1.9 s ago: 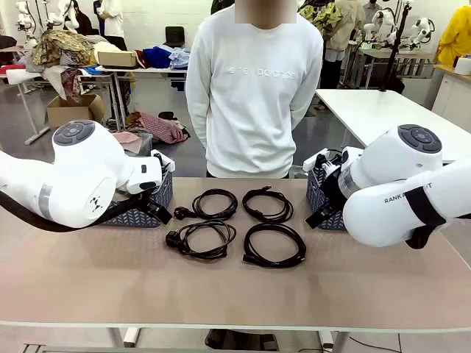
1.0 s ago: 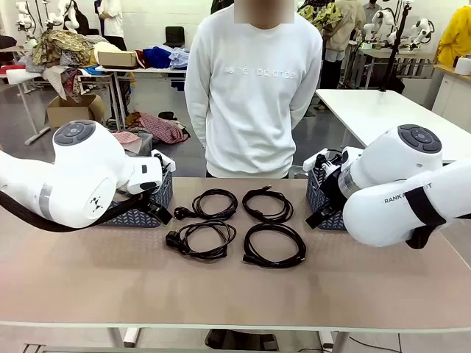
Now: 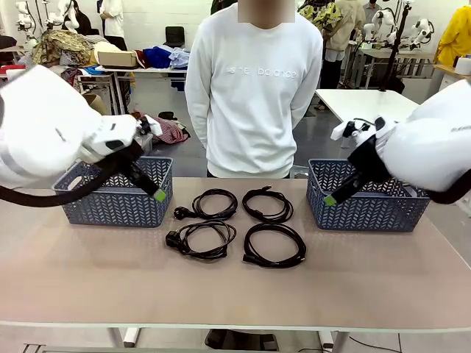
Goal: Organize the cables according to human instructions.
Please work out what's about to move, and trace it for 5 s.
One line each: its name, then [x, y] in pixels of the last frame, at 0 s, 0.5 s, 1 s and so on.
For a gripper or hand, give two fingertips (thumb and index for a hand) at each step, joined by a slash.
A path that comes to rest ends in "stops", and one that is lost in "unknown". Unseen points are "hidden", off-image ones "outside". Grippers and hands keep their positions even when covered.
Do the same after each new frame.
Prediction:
hand on the left: outside outside outside outside outside outside [197, 175]/[194, 180] [197, 177]/[194, 182] [200, 178]/[198, 183] [203, 178]/[201, 183] [206, 178]/[203, 183]
hand on the right: outside outside outside outside [295, 176]/[298, 182] [324, 163]/[330, 173] [347, 154]/[356, 167] [347, 153]/[357, 166] [349, 151]/[361, 163] stops
robot's left gripper: [163, 199]/[147, 184] [146, 178]/[136, 167] [137, 169]/[129, 161] stops
robot's right gripper: [344, 188]/[327, 203] [361, 172]/[349, 183] [369, 168]/[360, 176] [371, 169]/[360, 178] [371, 169]/[361, 177] [371, 169]/[361, 178] [371, 169]/[361, 178] [371, 170]/[361, 178] [354, 173]/[345, 184] [327, 200]/[321, 217] [311, 219]/[308, 239]

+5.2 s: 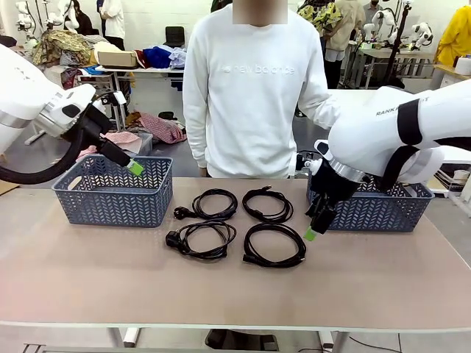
coiled black cable: [274, 246] [274, 246] [274, 246] [274, 246] [274, 246] [274, 246] [274, 246] [274, 246] [275, 246] [277, 247] [287, 231]
robot's right gripper: [311, 218]/[308, 238] [311, 219]/[308, 239] [298, 229]/[299, 251] [285, 242]/[292, 265] [285, 249]/[291, 273] [284, 254]/[289, 279] [280, 258]/[285, 282] [279, 260]/[282, 282] [278, 266]/[279, 277] [280, 274]/[280, 276] [279, 272]/[279, 275]

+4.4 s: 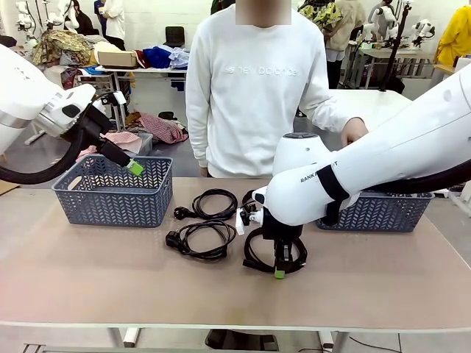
coiled black cable: [275, 250] [285, 234] [294, 218] [308, 199] [340, 168] [364, 156] [365, 158] [361, 168] [354, 205] stops
robot's right gripper: [280, 274]/[280, 276] [279, 273]/[280, 276] [283, 257]/[283, 260] [316, 219]/[317, 221] [351, 184]/[352, 186] [375, 172]/[376, 174] [372, 174]/[373, 176] [368, 176]/[369, 178] [365, 171]/[368, 178] [364, 165]/[369, 179] [364, 164]/[369, 178]

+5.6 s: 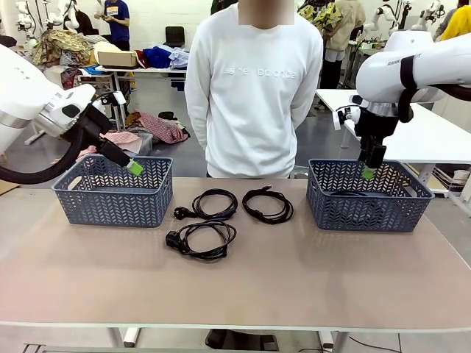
hand on the left: outside outside outside outside outside outside [110, 131]/[96, 135] [129, 155]/[119, 169] [125, 156]/[116, 169] [121, 157]/[113, 168] [118, 158]/[112, 168]
robot's left gripper: [139, 172]/[130, 163] [139, 171]/[130, 163] [139, 172]/[130, 163] [139, 172]/[130, 163] [139, 172]/[130, 163] [139, 172]/[130, 163] [139, 172]/[130, 163] [139, 172]/[130, 163] [139, 172]/[130, 163] [162, 188]/[159, 174] [182, 211]/[187, 191]
robot's right gripper: [363, 163]/[367, 178] [356, 169]/[352, 186] [338, 186]/[330, 205] [329, 195]/[322, 214] stops

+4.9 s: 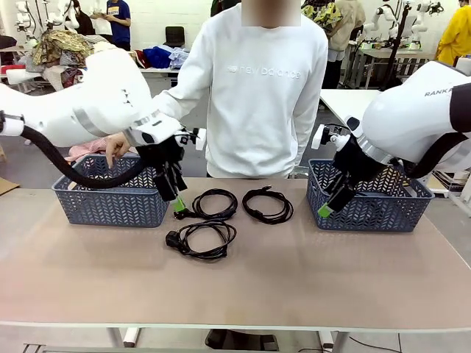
hand on the left: [118, 157]/[111, 168] [121, 159]/[116, 170] [124, 160]/[119, 170] [125, 160]/[120, 170] stops
robot's left gripper: [180, 207]/[184, 188] [183, 216]/[190, 195] [183, 216]/[190, 195] [183, 226]/[191, 205] [180, 248]/[193, 224] [185, 258]/[197, 234] [186, 266]/[200, 242] [185, 270]/[199, 246] [185, 272]/[199, 248] [185, 273]/[196, 253] [191, 267]/[195, 258]

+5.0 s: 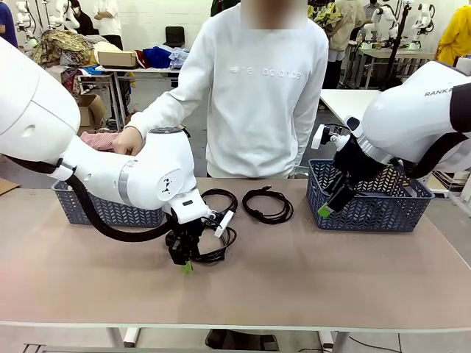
coiled black power cord with plug: [202, 243] [199, 246] [196, 242] [191, 207] [185, 171] [150, 154] [151, 156] [136, 160] [121, 163] [122, 173] [124, 197]
hand on the left: [128, 159]/[120, 171] [128, 160]/[120, 172] [137, 143]/[128, 151] outside outside outside outside outside outside outside outside
robot's left gripper: [191, 267]/[195, 258] [192, 262]/[192, 262] [190, 259]/[193, 255] [197, 228]/[200, 224] [181, 184]/[183, 181] [152, 167]/[154, 164] [152, 168]/[153, 165] [145, 172]/[146, 169] [120, 175]/[121, 172] [121, 181]/[123, 177] [119, 181]/[125, 170]

